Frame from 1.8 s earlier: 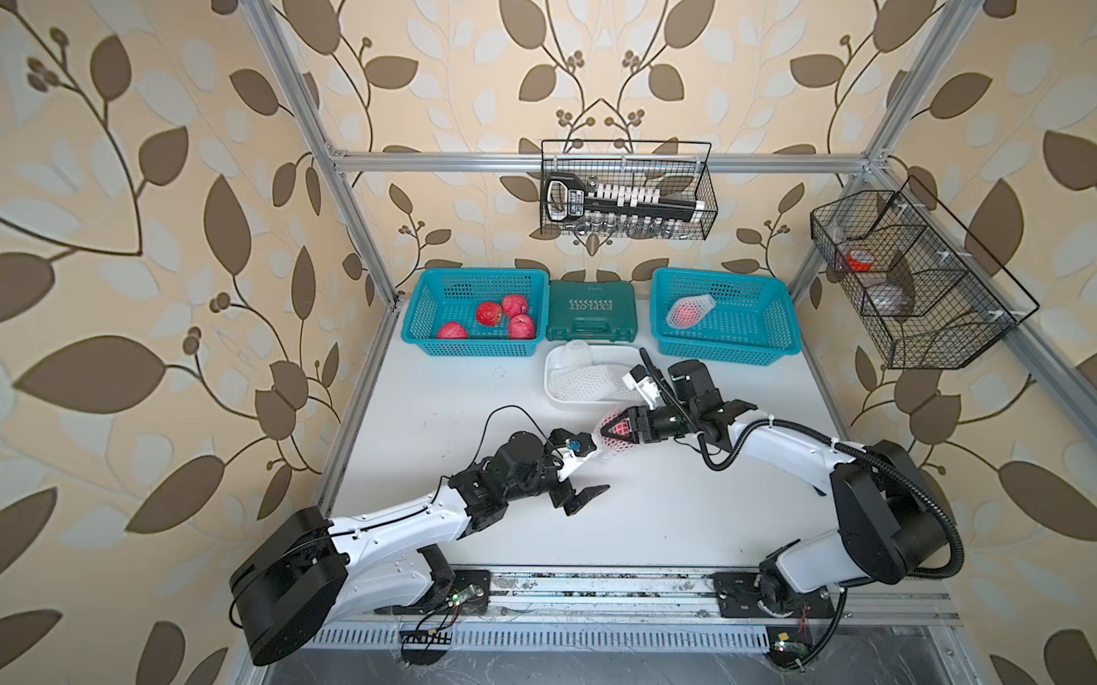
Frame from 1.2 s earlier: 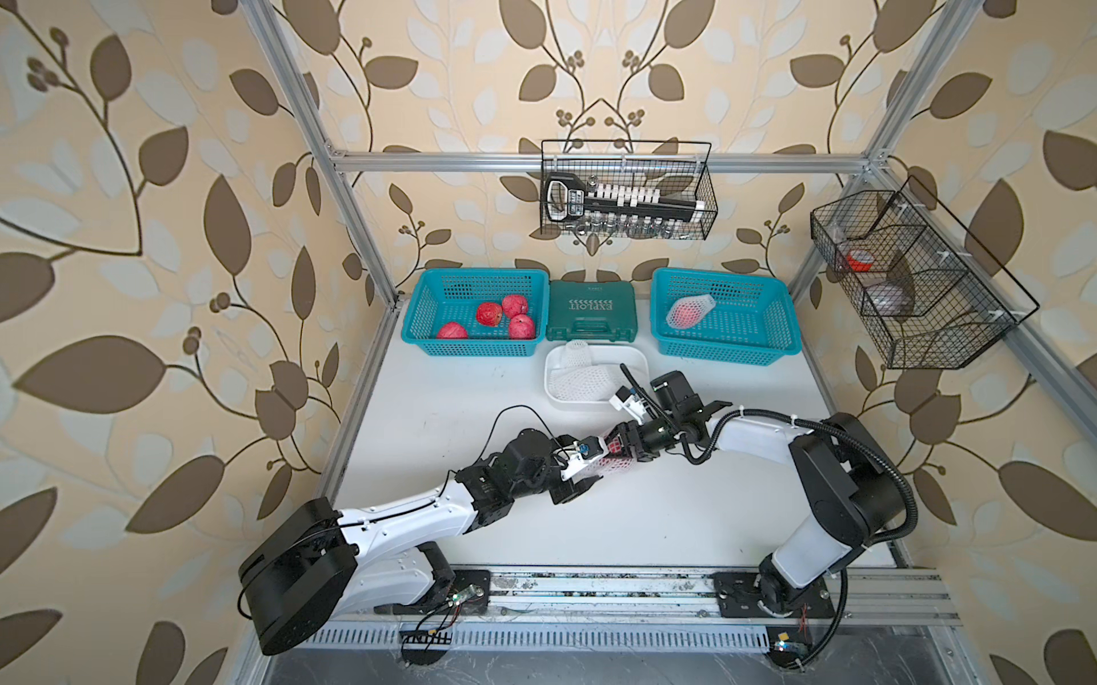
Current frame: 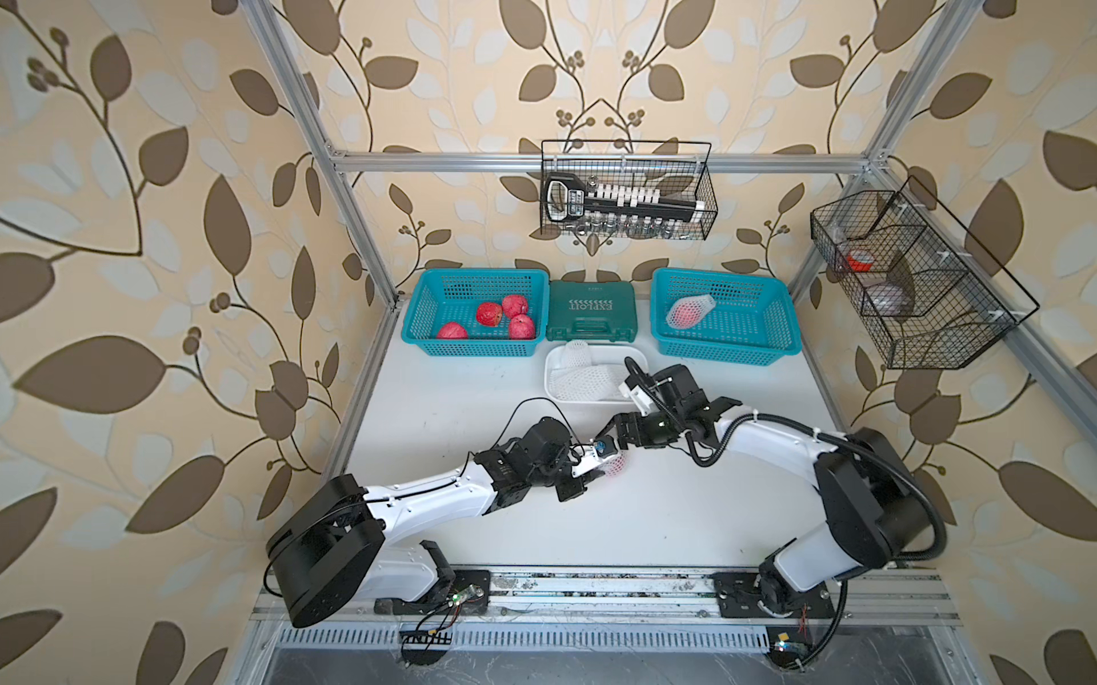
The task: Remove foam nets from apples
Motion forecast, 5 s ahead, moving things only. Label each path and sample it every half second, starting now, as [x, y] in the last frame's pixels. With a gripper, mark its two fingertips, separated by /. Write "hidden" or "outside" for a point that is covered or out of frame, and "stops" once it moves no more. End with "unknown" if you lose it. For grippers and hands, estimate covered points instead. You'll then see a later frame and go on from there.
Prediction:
white foam net: [610, 459] [617, 456] [624, 424] [626, 383] [627, 385] [627, 387] [625, 387] [620, 387] [610, 387] stops
robot's left gripper: [599, 462]/[603, 475] [608, 460]/[608, 461] [620, 437]/[621, 438] [586, 349]/[587, 350] [585, 350]/[587, 350] [607, 380]/[609, 382] [608, 380]/[625, 394] [613, 359]/[639, 380] [593, 344]/[613, 355] [594, 374]/[612, 385] [599, 379]/[618, 391]
robot's right gripper: [598, 440]/[625, 440] [644, 417]/[679, 409] [679, 408]/[720, 407] stops

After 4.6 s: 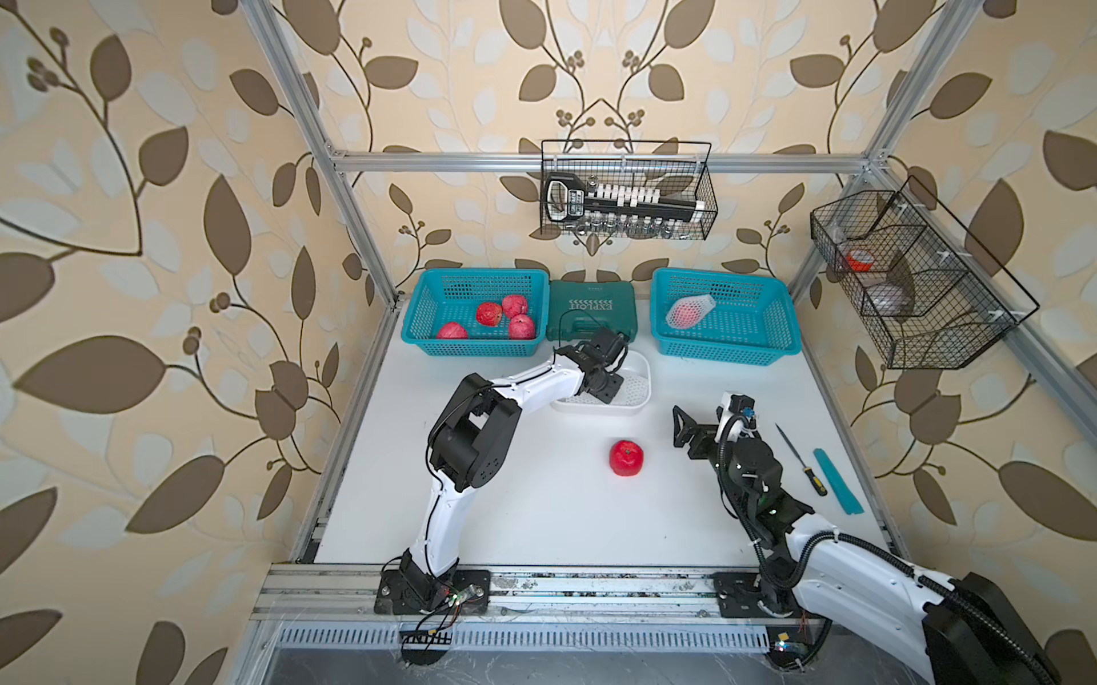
deep red apple: [626, 457] [626, 457] [626, 457] [629, 458] [628, 449] [599, 402] [583, 377] hidden [495, 334] stops
robot's left gripper: [596, 378]/[613, 389] [598, 379]/[618, 391] [599, 350]/[632, 369] [610, 429]/[638, 458] [625, 450]/[645, 471] [614, 432]/[635, 454] [529, 338]/[556, 345] [482, 310]/[507, 312] [484, 326]/[511, 328] [480, 324]/[515, 326] [491, 294]/[526, 297]
robot's right gripper: [675, 408]/[716, 409] [675, 407]/[716, 408] [675, 406]/[716, 407] [673, 408]/[712, 404] [672, 411]/[709, 403] [666, 419]/[700, 404] [624, 449]/[649, 415] [623, 447]/[651, 414] [628, 440]/[659, 409] [632, 434]/[665, 406] [637, 427]/[674, 407]

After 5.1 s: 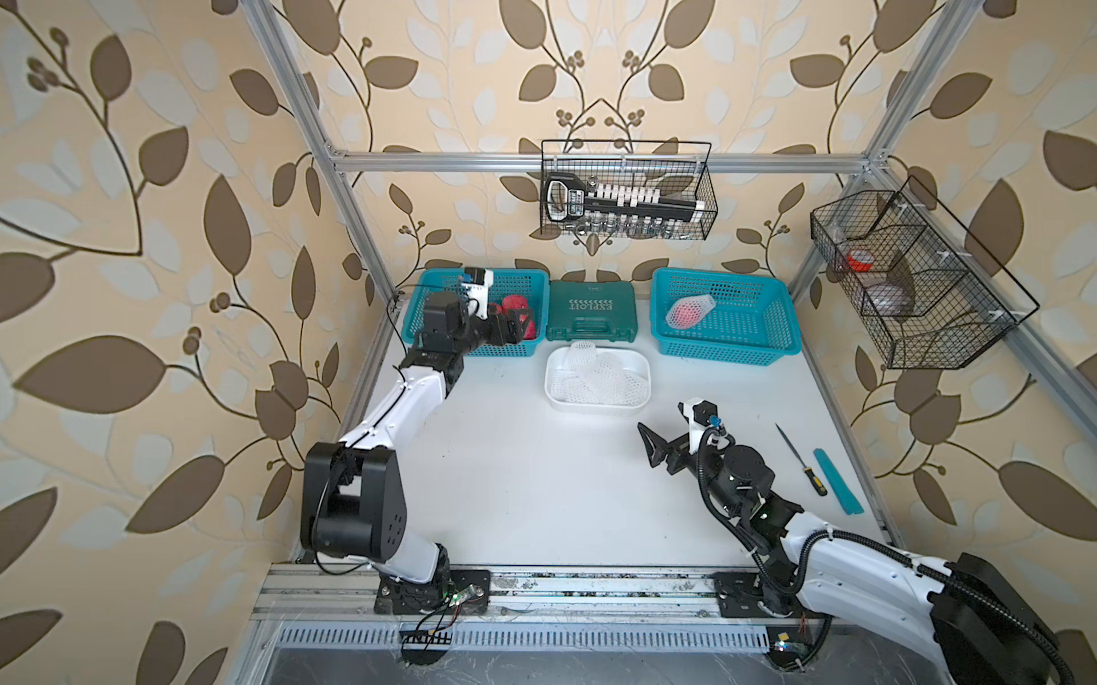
pinkish red apple: [686, 313] [686, 313] [686, 313] [686, 313] [685, 313] [683, 313] [683, 313] [688, 310] [691, 297] [665, 346] [621, 442]
white foam net: [691, 312] [691, 312] [691, 312] [690, 312] [688, 312] [685, 312] [684, 312] [687, 308] [688, 295] [663, 341] [620, 434]
robot's left gripper: [501, 308]/[535, 313] [564, 381]/[597, 408] [572, 416]/[600, 439] [569, 416]/[599, 440] [569, 416]/[600, 440] [569, 420]/[600, 444] [565, 422]/[597, 447] [554, 418]/[589, 443] [537, 417]/[575, 439] [536, 424]/[574, 445] [529, 425]/[568, 443]
robot's right gripper: [639, 425]/[678, 406] [680, 392]/[723, 393] [695, 311]/[735, 321] [693, 309]/[726, 321] [685, 296]/[714, 313] [670, 304]/[697, 322] [673, 305]/[693, 318] [677, 305]/[695, 317] [685, 279]/[703, 290] [635, 353]/[659, 350] [599, 461]/[623, 439]

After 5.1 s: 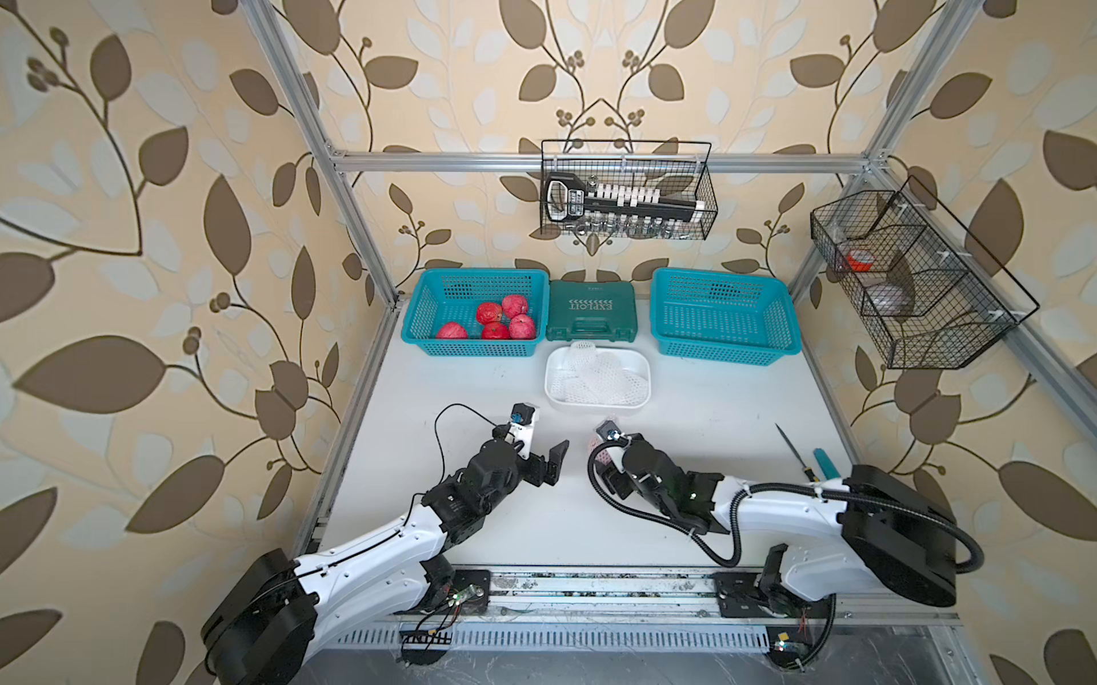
robot's right gripper: [595, 460]/[619, 438] [592, 465]/[620, 440] [585, 464]/[619, 433] [613, 421]/[649, 406] [609, 429]/[641, 422] [592, 429]/[619, 422] [596, 428]/[610, 425] [603, 429]/[604, 429] [603, 438]/[604, 437] [593, 434]/[594, 433] [603, 430]/[604, 429]

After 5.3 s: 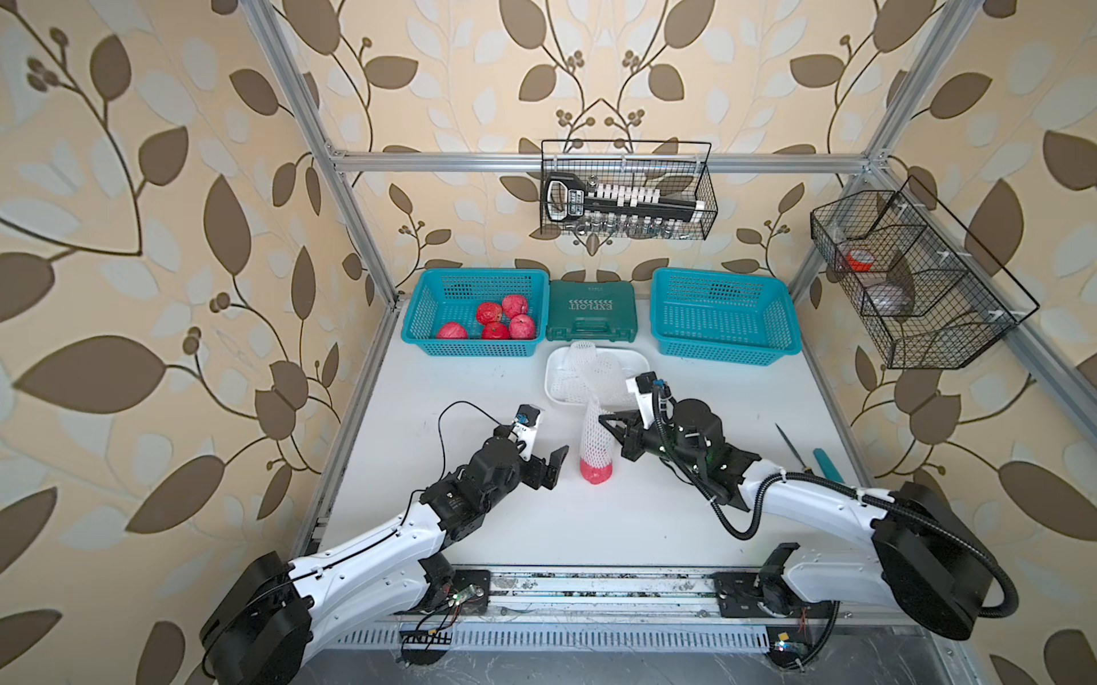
white foam net: [596, 440] [612, 356] [607, 366] [605, 372] [607, 372] stops
robot's left gripper: [527, 429]/[566, 449] [538, 420]/[575, 443] [556, 430]/[588, 459] [556, 432]/[588, 462] [559, 434]/[590, 464] [562, 438]/[592, 469] [565, 440]/[595, 470] [588, 453]/[614, 488] [595, 459]/[619, 493] [602, 464]/[619, 487] [603, 455]/[619, 477]
robot's right gripper: [600, 418]/[602, 417] [625, 340]/[626, 341] [609, 352]/[610, 352] [624, 351]/[642, 358] [626, 342]/[635, 343] [601, 373]/[610, 373] [599, 374]/[611, 374] [598, 350]/[623, 350] [649, 392]/[681, 383] [657, 411]/[691, 402] [659, 409]/[694, 401]

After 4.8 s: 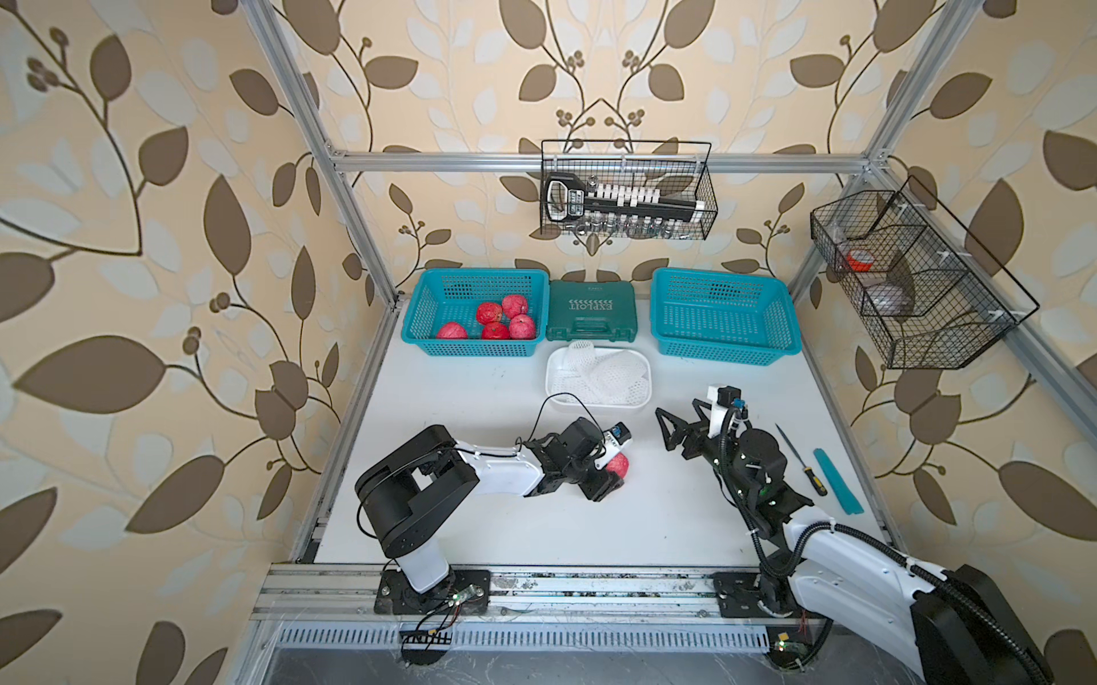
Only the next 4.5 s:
pinkish red apple: [612, 466] hidden hidden hidden hidden hidden [461, 317] stops
robot's left gripper: [604, 462]/[621, 484] [581, 391]/[603, 410] [476, 313]/[501, 315] [455, 301]/[478, 301] [459, 305]/[480, 305] [456, 301]/[488, 300] [458, 305]/[493, 303] [446, 330]/[490, 328] [442, 411]/[487, 407] [433, 420]/[478, 417]
robot's right gripper: [658, 410]/[693, 402] [655, 412]/[689, 402] [650, 417]/[683, 406] [637, 427]/[668, 408] [635, 426]/[667, 407] [637, 423]/[671, 406] [640, 421]/[673, 404] [643, 419]/[678, 403] [673, 402]/[716, 398] [716, 401]/[767, 410]

